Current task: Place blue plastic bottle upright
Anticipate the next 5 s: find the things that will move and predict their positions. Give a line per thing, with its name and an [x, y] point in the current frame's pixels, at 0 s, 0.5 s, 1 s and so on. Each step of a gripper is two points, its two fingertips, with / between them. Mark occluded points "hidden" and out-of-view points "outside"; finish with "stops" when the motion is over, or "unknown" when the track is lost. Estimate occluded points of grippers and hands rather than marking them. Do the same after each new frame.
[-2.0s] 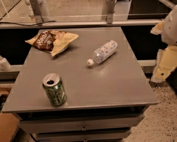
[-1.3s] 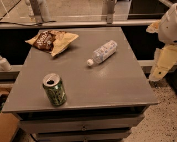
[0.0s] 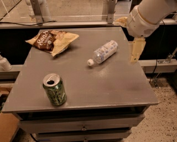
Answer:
clear plastic bottle with blue label: [104, 52] [104, 52] [104, 52] [104, 52] [104, 52] [101, 51] [99, 50] [100, 52] [100, 52] [101, 47] [103, 41]
robot gripper: [133, 62]/[114, 23] [127, 61]/[105, 27] [122, 61]/[98, 31] [117, 62]/[95, 35] [113, 64]/[94, 42] [107, 57]/[95, 44] [102, 56]/[94, 45] [101, 58]/[96, 47] [100, 56]/[97, 46] [100, 52]/[99, 42] [101, 46]/[101, 35]

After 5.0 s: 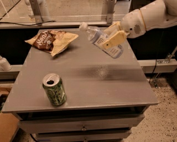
clear plastic bottle with blue label: [103, 41] [106, 35] [107, 35] [110, 36] [112, 36] [112, 37] [111, 39] [111, 44] [111, 46] stops
robot gripper: [101, 46]/[101, 35] [104, 43]/[105, 31] [105, 42]/[107, 31] [106, 43]/[111, 32] [108, 43]/[113, 33] [108, 43]/[114, 34] [106, 46]/[113, 37] [107, 50]/[113, 41] [107, 52]/[114, 43] stops

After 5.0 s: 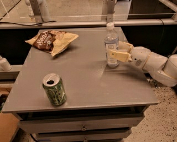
clear plastic bottle with blue label: [112, 46] [112, 46] [111, 46] [111, 45] [113, 44] [106, 39] [101, 41] [105, 41] [108, 41] [110, 41] [110, 41]
robot gripper: [108, 52]/[114, 44] [108, 52]/[114, 44] [107, 52]/[114, 43] [107, 51]/[114, 43] [108, 50]/[115, 42] [109, 56]/[122, 42] [111, 52]/[120, 43] [110, 54]/[124, 38] [110, 55]/[127, 33] [109, 51]/[128, 27] [110, 45]/[128, 19]

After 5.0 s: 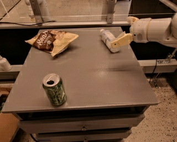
robot gripper: [110, 45]/[128, 19] [110, 41]/[127, 14] [110, 40]/[126, 13] [112, 43]/[129, 17] [112, 45]/[128, 21] [107, 47]/[124, 25] [102, 48]/[119, 29] [99, 50]/[117, 31] [98, 50]/[116, 33] [97, 50]/[115, 34] [99, 48]/[113, 36]

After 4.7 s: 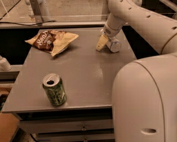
clear plastic bottle with blue label: [111, 41] [111, 41] [110, 42] [111, 33] [115, 30] [119, 31] [122, 33] [120, 32] [115, 31] [113, 34] [110, 37]
robot gripper: [97, 50]/[115, 34] [100, 48]/[112, 36] [103, 45]/[110, 38] [103, 37]/[110, 29] [107, 33]/[113, 26] [112, 33]/[119, 26] [115, 35]/[123, 29] [114, 32]/[122, 29] [109, 32]/[118, 28] [106, 36]/[116, 31] [104, 40]/[113, 34]

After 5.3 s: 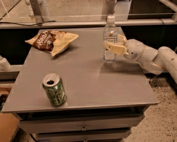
clear plastic bottle with blue label: [110, 40] [110, 44] [112, 45] [114, 46] [115, 47] stops
robot gripper: [104, 44]/[113, 37] [105, 48]/[114, 40] [107, 50]/[115, 42] [109, 51]/[117, 42] [110, 53]/[119, 43] [112, 56]/[120, 41] [117, 62]/[123, 34] [124, 56]/[127, 27] [132, 49]/[135, 17] [141, 40]/[145, 7] [150, 31]/[155, 0]

